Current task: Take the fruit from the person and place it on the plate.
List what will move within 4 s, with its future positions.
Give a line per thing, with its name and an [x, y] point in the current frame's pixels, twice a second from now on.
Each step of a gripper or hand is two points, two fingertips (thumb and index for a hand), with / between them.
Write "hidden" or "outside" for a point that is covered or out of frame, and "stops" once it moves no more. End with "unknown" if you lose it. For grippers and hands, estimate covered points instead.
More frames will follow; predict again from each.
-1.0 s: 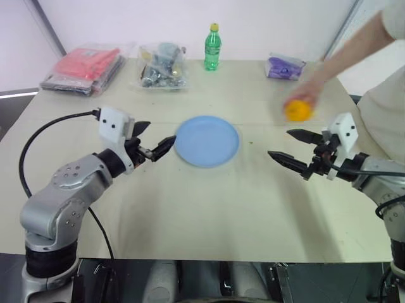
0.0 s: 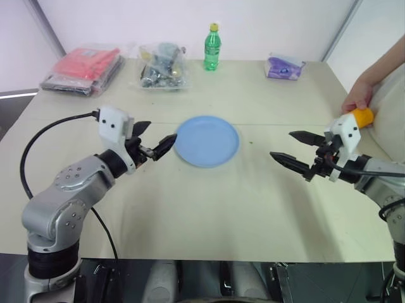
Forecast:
orange fruit: [361, 118] [301, 94] [251, 86] [246, 82] [249, 82] [249, 83] [226, 110] [210, 143] [215, 151]
left gripper: [151, 122]/[177, 134] [152, 122]/[178, 134] [153, 117]/[179, 130] [156, 115]/[182, 128] [157, 114]/[184, 129] [156, 114]/[184, 128] [145, 120]/[173, 133] [143, 125]/[170, 138] [145, 128]/[172, 141]
right gripper: [289, 133]/[270, 153] [289, 134]/[270, 153] [283, 110]/[260, 124] [271, 95]/[245, 102] [261, 85]/[234, 91] [255, 81]/[235, 85] [231, 108]/[215, 116] [218, 130]/[203, 142] [232, 119]/[213, 136]
human hand: [363, 108]/[345, 114] [310, 86]/[290, 86] [262, 78]/[235, 81] [259, 74]/[228, 80] [263, 74]/[230, 82] [263, 75]/[230, 82] [276, 80]/[257, 94] [327, 121]/[305, 117] [328, 121]/[305, 117]

